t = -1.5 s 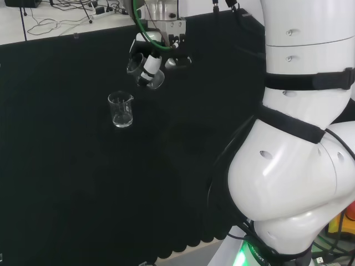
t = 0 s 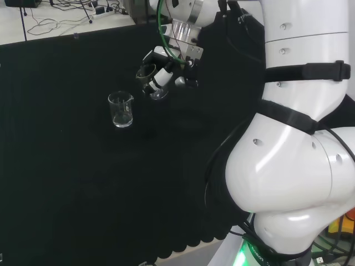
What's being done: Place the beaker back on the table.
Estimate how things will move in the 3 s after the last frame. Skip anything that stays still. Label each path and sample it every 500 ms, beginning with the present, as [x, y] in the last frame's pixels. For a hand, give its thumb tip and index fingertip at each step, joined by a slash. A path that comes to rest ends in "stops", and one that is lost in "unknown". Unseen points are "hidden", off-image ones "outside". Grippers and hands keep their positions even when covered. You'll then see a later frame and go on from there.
clear glass beaker: [152, 82] [152, 85] [153, 88] [153, 90] stops
robot hand: [146, 91]/[142, 69] [146, 93]/[143, 72] [146, 95]/[144, 75] [146, 98]/[145, 78] [145, 100]/[145, 80] [147, 101]/[146, 81] [150, 101]/[146, 79]

